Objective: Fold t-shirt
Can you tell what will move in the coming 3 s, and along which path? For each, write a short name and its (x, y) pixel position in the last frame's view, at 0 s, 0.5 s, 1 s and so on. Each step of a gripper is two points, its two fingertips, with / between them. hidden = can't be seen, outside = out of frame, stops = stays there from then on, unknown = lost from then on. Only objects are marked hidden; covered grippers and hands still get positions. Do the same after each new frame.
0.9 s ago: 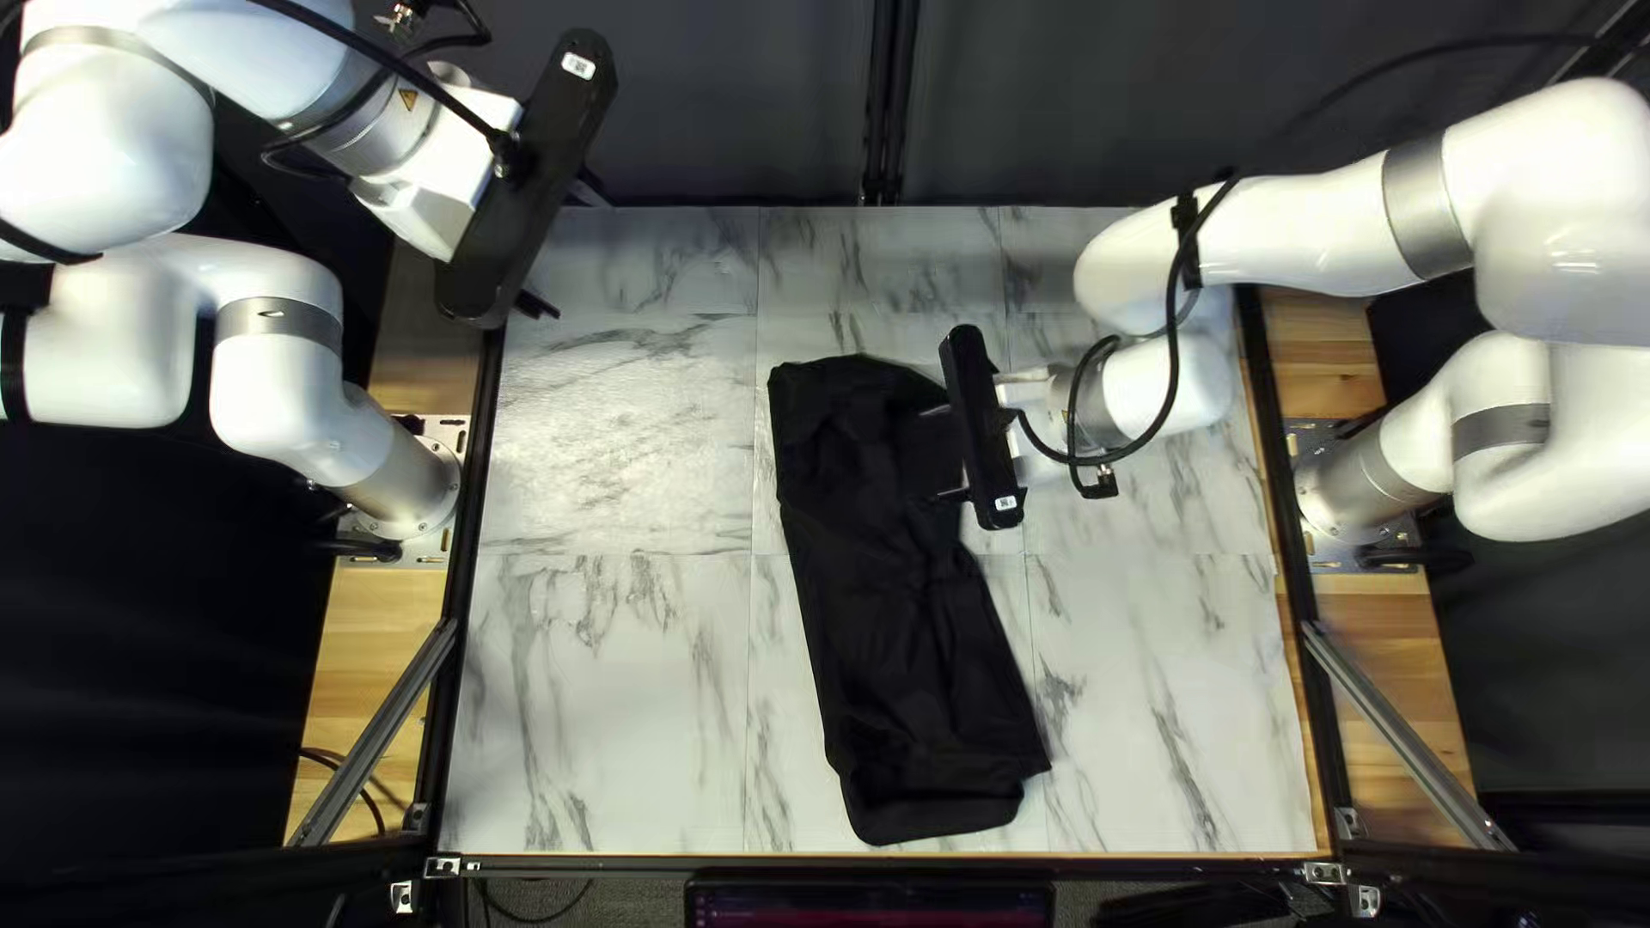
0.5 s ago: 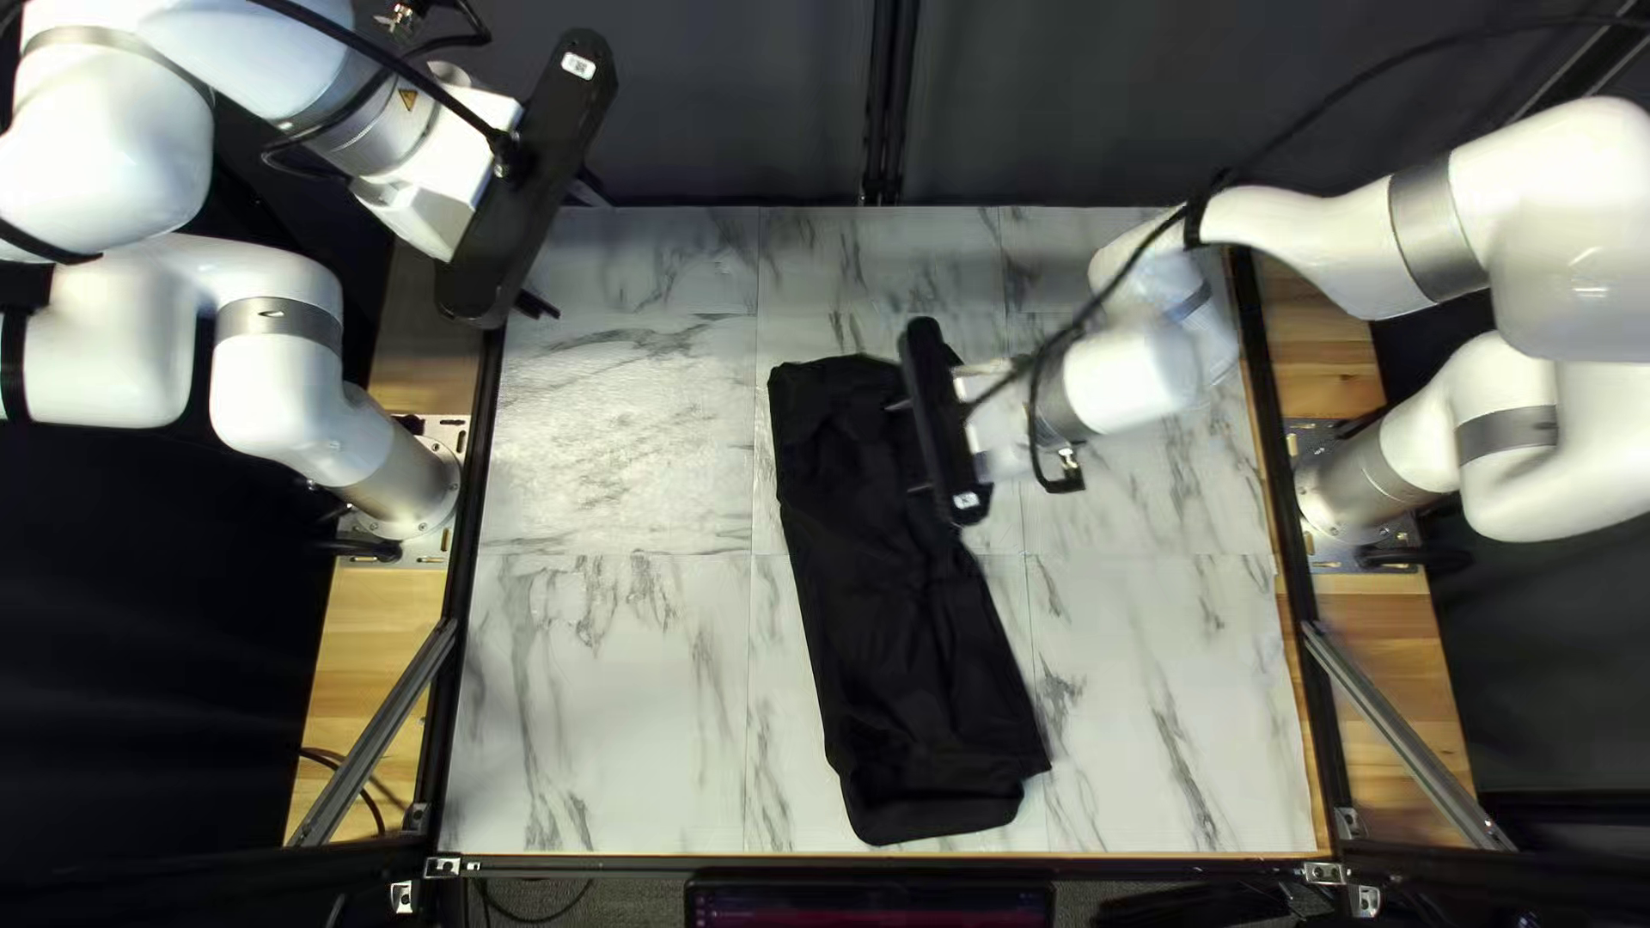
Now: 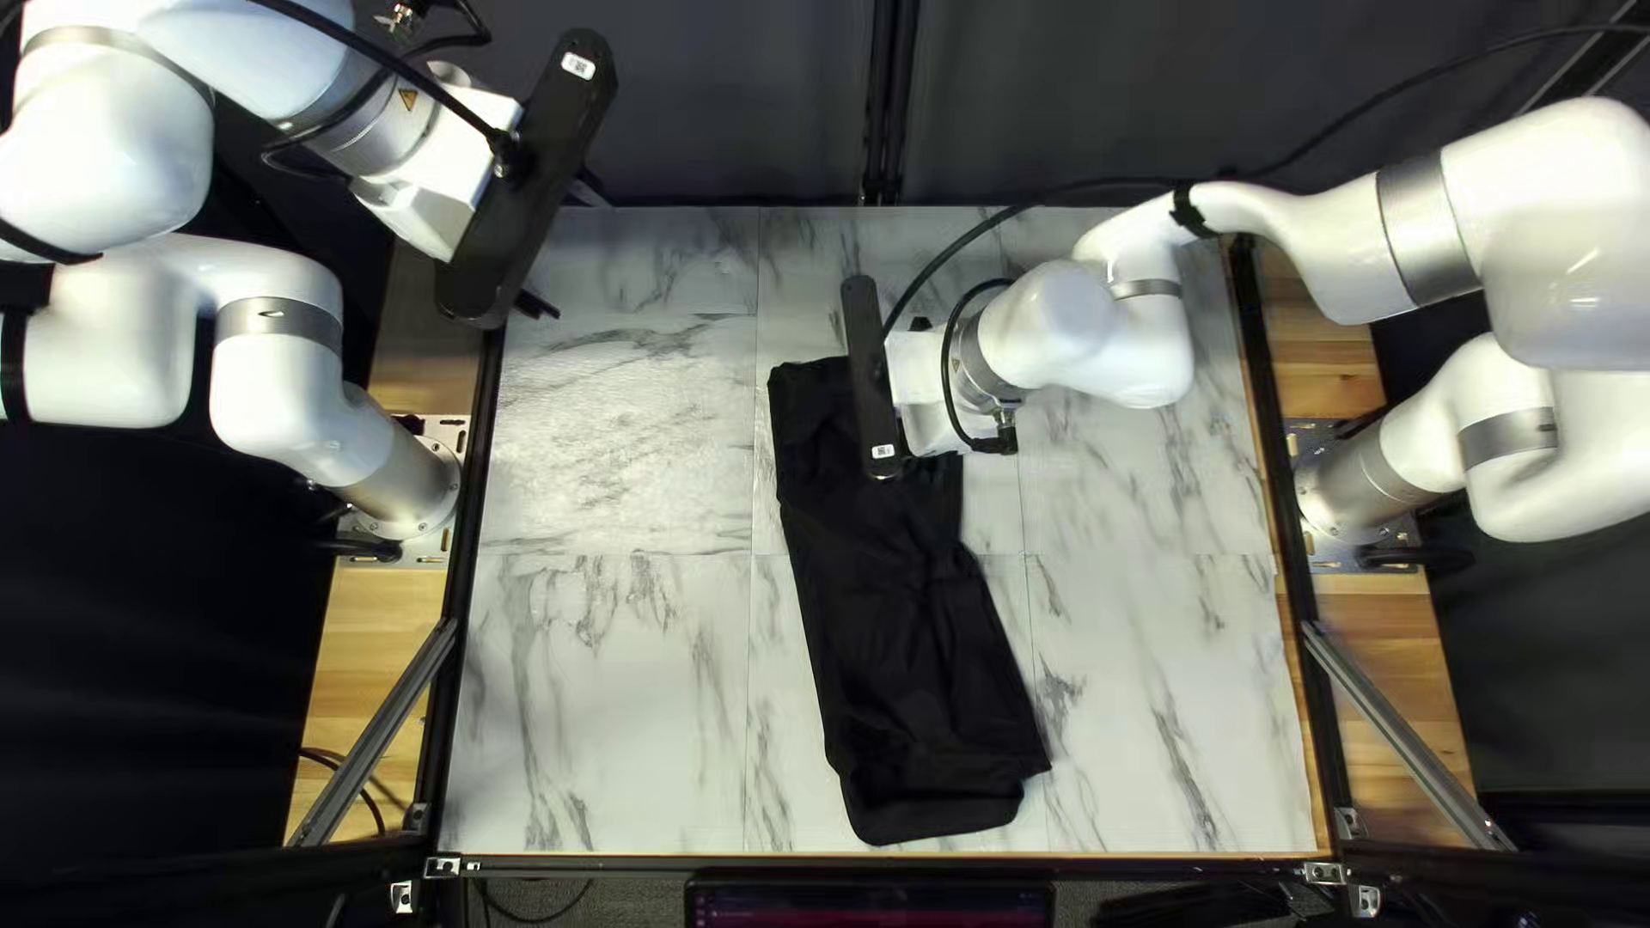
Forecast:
right gripper: (828, 376)/(843, 459) (846, 405)/(861, 487) (846, 400)/(858, 482) (846, 401)/(855, 474) (846, 410)/(852, 460) (846, 420)/(850, 446) (846, 425)/(848, 438)

